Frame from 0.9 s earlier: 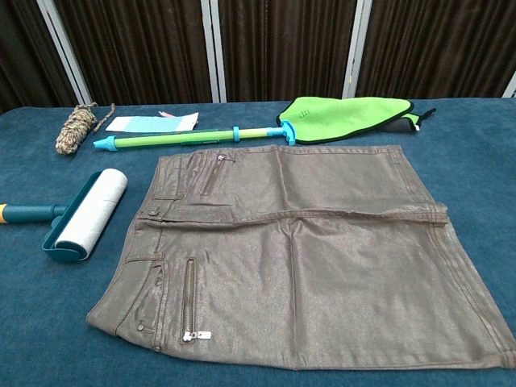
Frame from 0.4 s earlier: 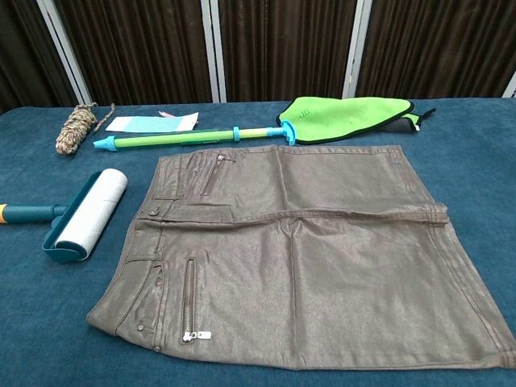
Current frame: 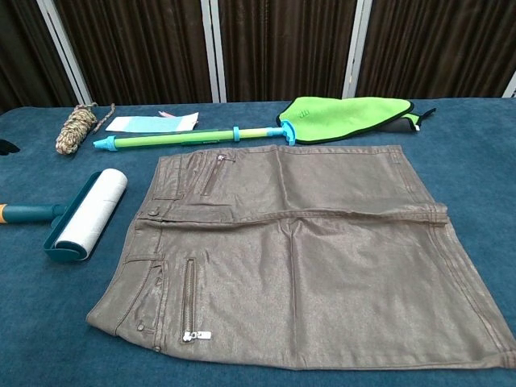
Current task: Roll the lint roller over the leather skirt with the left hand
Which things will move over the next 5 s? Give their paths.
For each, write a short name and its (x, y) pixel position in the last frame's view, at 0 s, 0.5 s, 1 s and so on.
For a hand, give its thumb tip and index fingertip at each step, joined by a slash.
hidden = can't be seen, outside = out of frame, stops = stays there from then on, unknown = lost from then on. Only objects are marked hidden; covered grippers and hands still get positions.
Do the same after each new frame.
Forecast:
teal lint roller with white roll: (76, 214) (76, 214) (76, 214) (76, 214) (80, 213) (86, 187) (150, 171) (251, 211) (274, 246) (227, 232) (171, 211)
left five-fingered robot hand: (0, 193)/(19, 150) (23, 210)/(50, 175) (31, 218)/(58, 185) (44, 220)/(63, 198) (50, 218)/(65, 202) (54, 193)/(70, 178) (116, 167)/(134, 154) (218, 191)/(233, 183) (246, 220)/(258, 215) (200, 208)/(213, 204) (146, 192)/(158, 188)

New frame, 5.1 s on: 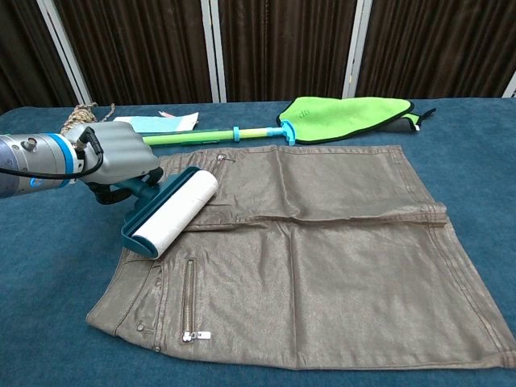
teal lint roller with white roll: (160, 207) (201, 216) (257, 245) (283, 259) (262, 247) (177, 209) (186, 213) (253, 247) (268, 256) (210, 223) (145, 208)
left five-fingered robot hand: (135, 189)/(148, 185) (174, 197)/(187, 192) (231, 224)/(243, 217) (256, 235)/(270, 229) (236, 225)/(249, 218) (151, 193)/(164, 187) (162, 198)/(175, 191) (226, 229)/(240, 220) (240, 236)/(256, 227) (183, 203)/(199, 197) (116, 189)/(132, 183)

